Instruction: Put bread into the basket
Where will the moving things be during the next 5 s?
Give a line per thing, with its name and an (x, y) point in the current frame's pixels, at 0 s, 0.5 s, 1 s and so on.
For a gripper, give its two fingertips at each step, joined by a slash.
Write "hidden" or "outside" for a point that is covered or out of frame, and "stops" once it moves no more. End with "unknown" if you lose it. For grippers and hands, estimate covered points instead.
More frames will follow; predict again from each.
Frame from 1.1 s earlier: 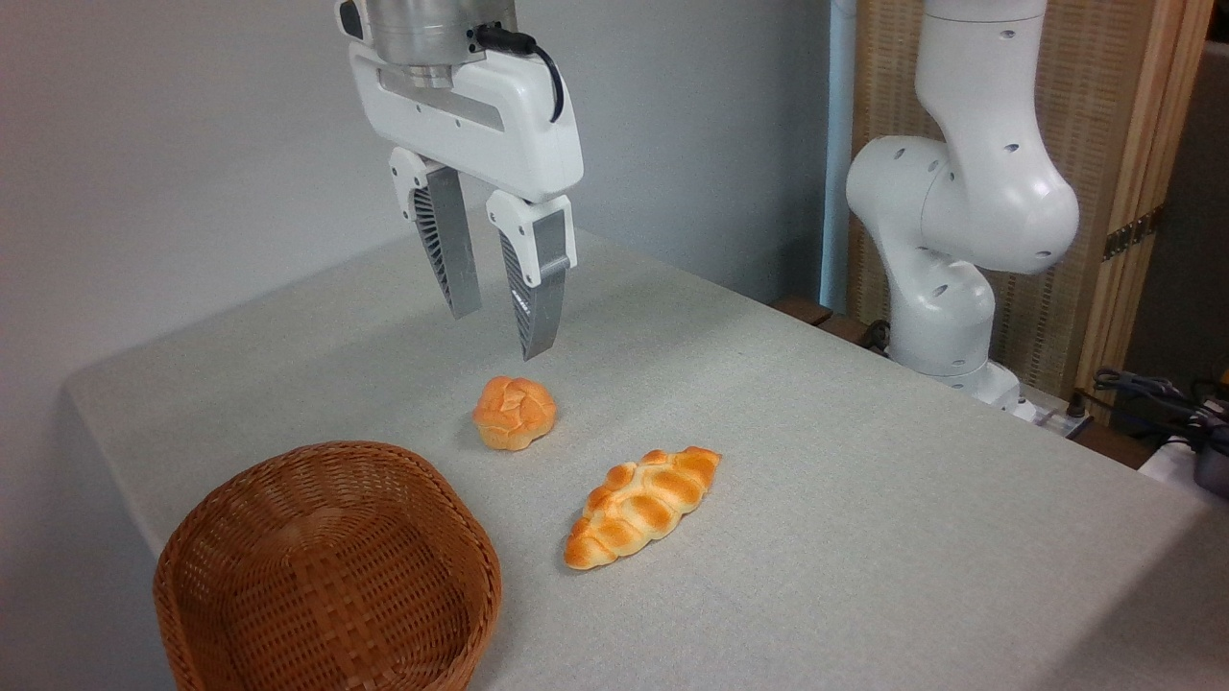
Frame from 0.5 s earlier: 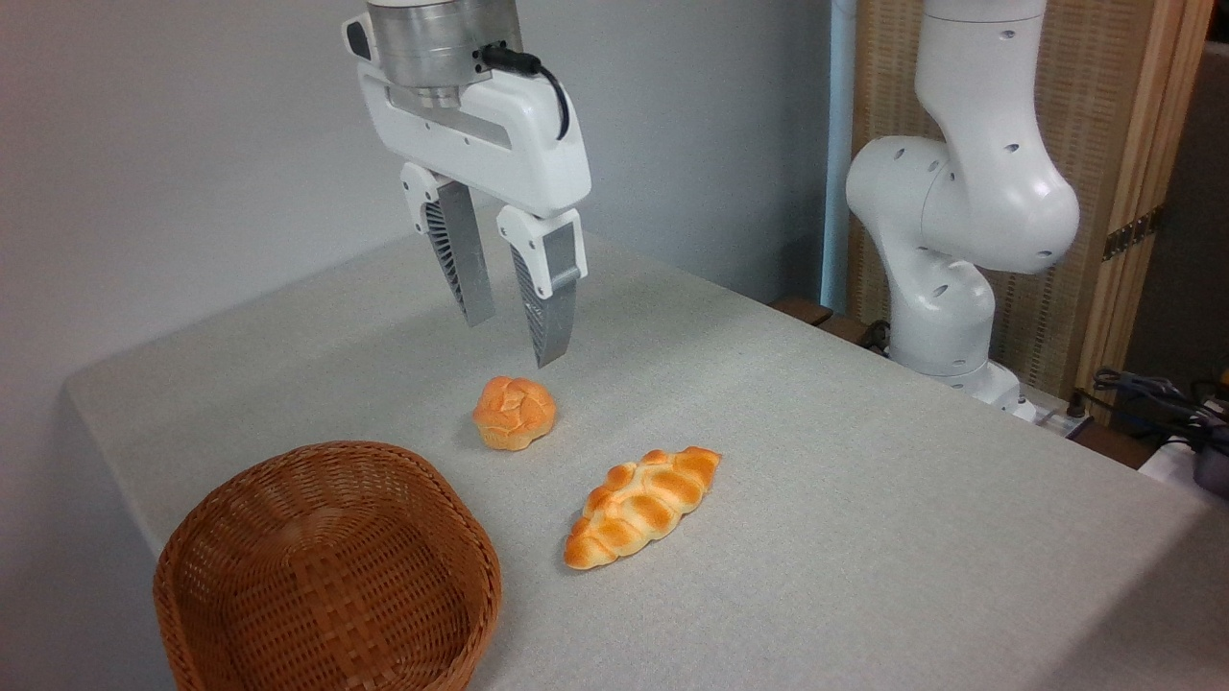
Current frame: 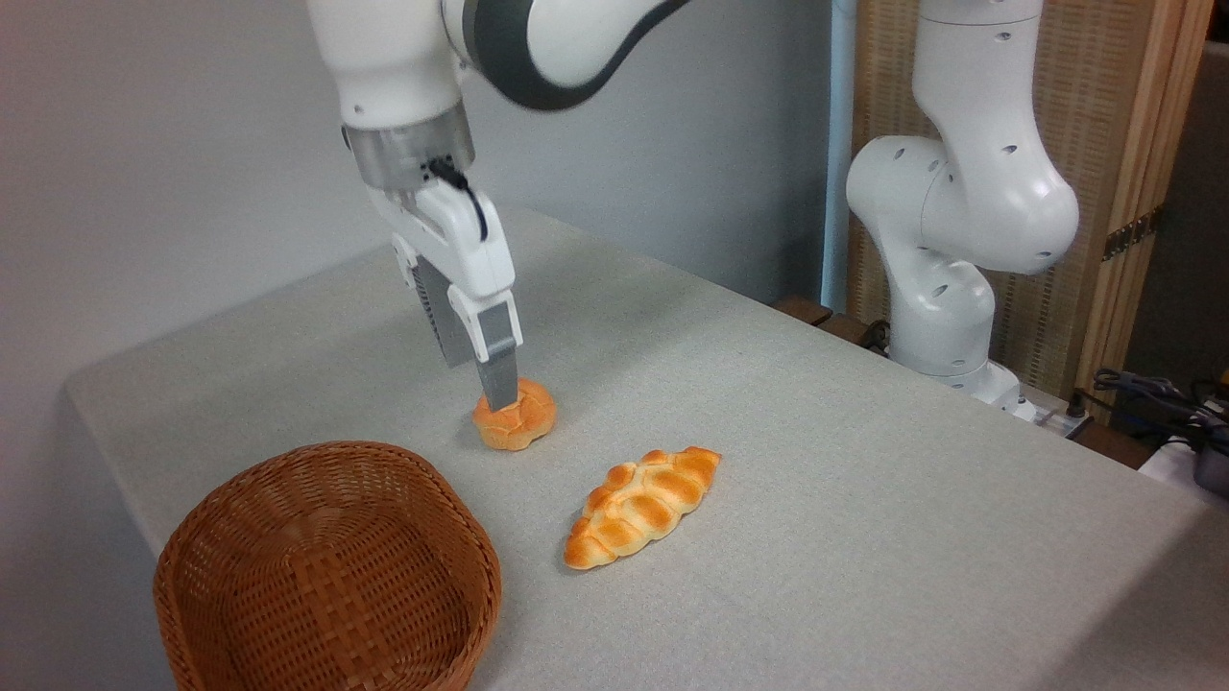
round bread roll: (515, 413) (510, 410) (503, 405) (507, 409) (509, 409) (517, 395) (406, 392) (293, 517) (293, 530) (307, 562) (307, 562)
robot gripper: (461, 363)/(503, 405) (484, 387)/(519, 431) (482, 401)/(519, 445) (490, 413)/(515, 438) (494, 417)/(513, 438) (501, 399)/(515, 413) (389, 394)/(406, 410) (274, 504)/(292, 533) (262, 467)/(296, 531) (310, 405)/(349, 469) (439, 300)/(493, 355)

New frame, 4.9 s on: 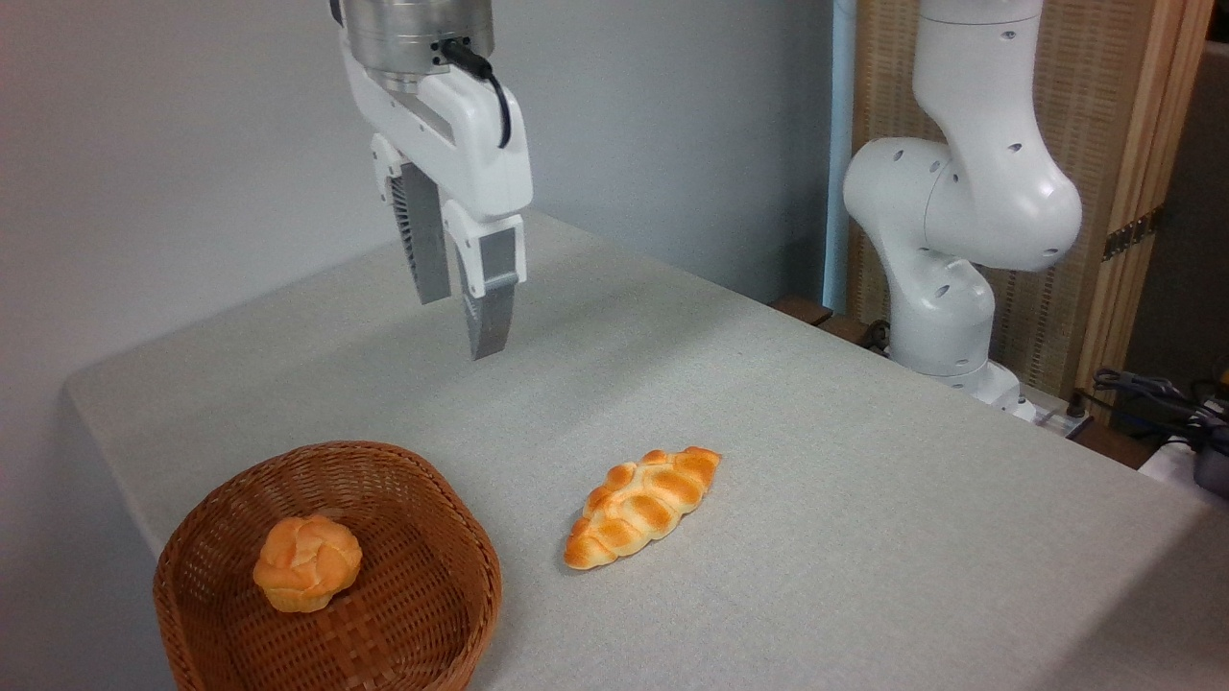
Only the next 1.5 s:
robot gripper: (436, 299)/(488, 355) (453, 303)/(513, 355) (447, 319)/(509, 367) (449, 319)/(511, 367)

